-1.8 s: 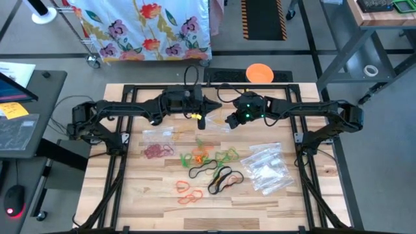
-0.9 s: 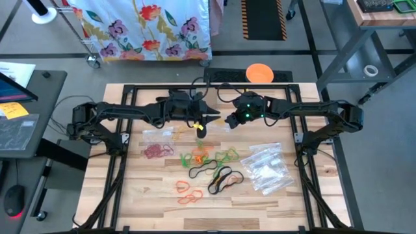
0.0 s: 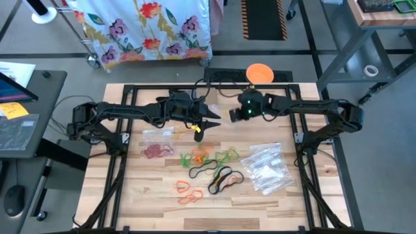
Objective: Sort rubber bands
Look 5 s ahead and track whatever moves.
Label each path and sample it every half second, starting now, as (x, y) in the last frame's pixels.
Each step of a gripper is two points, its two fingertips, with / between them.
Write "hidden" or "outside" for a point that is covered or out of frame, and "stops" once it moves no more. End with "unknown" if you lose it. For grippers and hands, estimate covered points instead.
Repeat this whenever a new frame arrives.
clear zip bag with yellow bands: (220, 113) (220, 116) (218, 122) (220, 122) (220, 122) (220, 122) (220, 122) (220, 122) (220, 122) (219, 126) (216, 129)
yellow rubber band: (224, 115) (223, 117) (222, 122) (223, 122) (224, 122) (224, 121) (224, 121) (224, 121) (222, 121) (221, 124) (219, 128)
yellow rubber band: (178, 134) (178, 134) (178, 134) hidden hidden hidden hidden (208, 138) (213, 126) (217, 125) (218, 127)
robot's left gripper: (220, 119)/(220, 125) (220, 119)/(220, 125) (217, 121)/(217, 126) (190, 136)/(191, 140) (178, 130)/(179, 133) (175, 135)/(176, 137) (188, 136)/(188, 136) (208, 133)/(208, 133) (212, 120)/(212, 120) (217, 120)/(217, 120) (218, 127)/(218, 127)
robot's right gripper: (230, 118)/(230, 118) (228, 122)/(228, 122) (226, 122)/(226, 122) (230, 121)/(230, 121) (229, 121)/(229, 121) (228, 121)/(228, 121) (228, 121)/(228, 121) (229, 121)/(229, 121) (228, 121)/(228, 121) (226, 127)/(226, 127) (222, 127)/(222, 127)

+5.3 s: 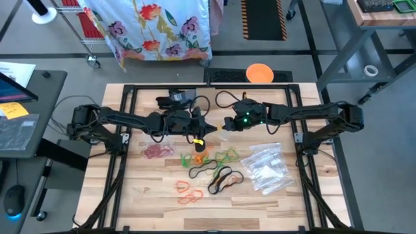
clear zip bag with yellow bands: (216, 129) (214, 135) (213, 139) (213, 139) (213, 138) (211, 131) (218, 124) stops
yellow rubber band: (219, 128) (217, 135) (215, 138) (214, 138) (215, 137) (213, 132) (220, 125) stops
yellow rubber band: (219, 129) (217, 132) (216, 135) (215, 137) (215, 138) (213, 132) (220, 126) stops
robot's left gripper: (217, 129)/(217, 129) (218, 128)/(218, 128) (217, 129)/(217, 129) (216, 132)/(216, 132) (215, 123)/(217, 130) (206, 115)/(209, 122) (197, 146)/(197, 152) (199, 155)/(198, 161) (197, 156)/(197, 162) (196, 157)/(196, 160) (201, 159)/(201, 159)
robot's right gripper: (222, 128)/(222, 128) (223, 137)/(223, 137) (218, 138)/(218, 138) (217, 138)/(217, 138) (220, 134)/(220, 134) (219, 129)/(219, 129) (226, 120)/(226, 120) (231, 121)/(231, 121) (228, 118)/(228, 118) (228, 118)/(228, 118) (229, 122)/(229, 122)

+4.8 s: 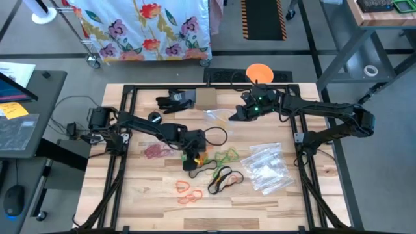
yellow rubber band: (222, 122) (222, 129) stops
yellow rubber band: (222, 123) (221, 129) stops
yellow rubber band: hidden hidden hidden hidden (224, 150) (214, 152) (198, 147) (191, 142) (190, 138) (195, 143) (195, 147)
green rubber band: hidden hidden hidden hidden (222, 155) (211, 156) (194, 153) (189, 150) (192, 148) (194, 149) (195, 150)
orange rubber band: (203, 150) hidden hidden hidden (223, 149) (213, 151) (204, 147) stops
robot's left gripper: (199, 158)/(199, 158) (205, 164)/(205, 164) (207, 163)/(207, 163) (210, 165)/(210, 165) (223, 150)/(223, 150) (215, 150)/(215, 150) (191, 142)/(191, 142) (189, 133)/(190, 139) (188, 129)/(190, 134) (195, 140)/(195, 140) (197, 140)/(197, 140)

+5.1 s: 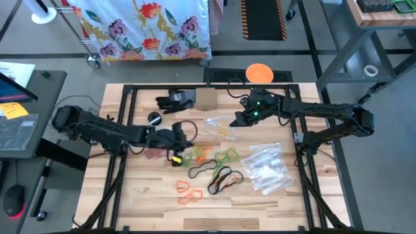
clear zip bag with yellow bands: (220, 128) (222, 129) (219, 130) (215, 131) (211, 133) stops
yellow rubber band: (223, 131) (224, 131) (221, 133) (218, 135) (214, 137) stops
yellow rubber band: (222, 131) (223, 132) (221, 134) (217, 135) (213, 137) stops
yellow rubber band: (194, 148) (198, 142) (203, 137) (210, 132) (216, 127) (217, 119) (216, 117) (216, 125) (215, 134) (214, 137) (214, 137)
green rubber band: (196, 151) (196, 145) (195, 142) (195, 141) (194, 139) (193, 139) (192, 138) (192, 138) (192, 138) hidden hidden
robot's left gripper: (194, 144)/(194, 144) (198, 139)/(198, 139) (207, 137)/(207, 137) (213, 122)/(213, 122) (218, 121)/(218, 121) (217, 112)/(217, 112) (217, 108)/(217, 108) (216, 116)/(216, 116) (215, 113)/(216, 119) (211, 120)/(212, 126) (211, 129)/(211, 135)
robot's right gripper: (230, 126)/(230, 126) (230, 126)/(230, 126) (230, 126)/(230, 126) (224, 133)/(224, 133) (219, 131)/(219, 131) stops

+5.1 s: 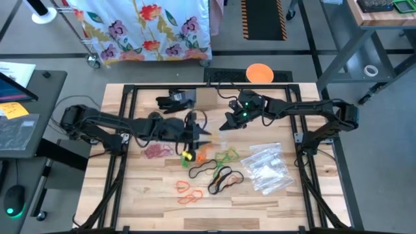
clear zip bag with yellow bands: (213, 135) (217, 131) (222, 127) stops
yellow rubber band: (215, 138) (220, 133) (225, 128) stops
yellow rubber band: (214, 138) (219, 133) (224, 128) stops
yellow rubber band: (214, 137) (219, 132) (223, 127) stops
robot's left gripper: (211, 134)/(211, 141) (222, 151)/(221, 157) (227, 150)/(227, 156) (226, 152)/(226, 152) (203, 148)/(203, 149) (186, 140)/(186, 141) (192, 155)/(192, 156) (196, 150)/(196, 150) (196, 147)/(197, 152) stops
robot's right gripper: (220, 129)/(220, 129) (232, 123)/(232, 123) stops

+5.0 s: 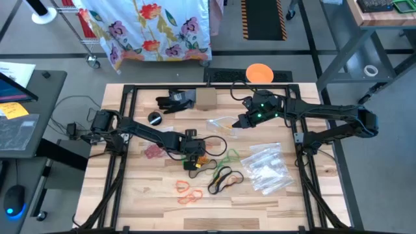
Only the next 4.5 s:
robot's left gripper: (198, 147)/(198, 152) (198, 148)/(198, 152) (200, 150)/(200, 150) (202, 149)/(202, 149) (202, 154)/(202, 154) (212, 149)/(212, 151) (204, 158)/(204, 158) (207, 158)/(207, 161) stops

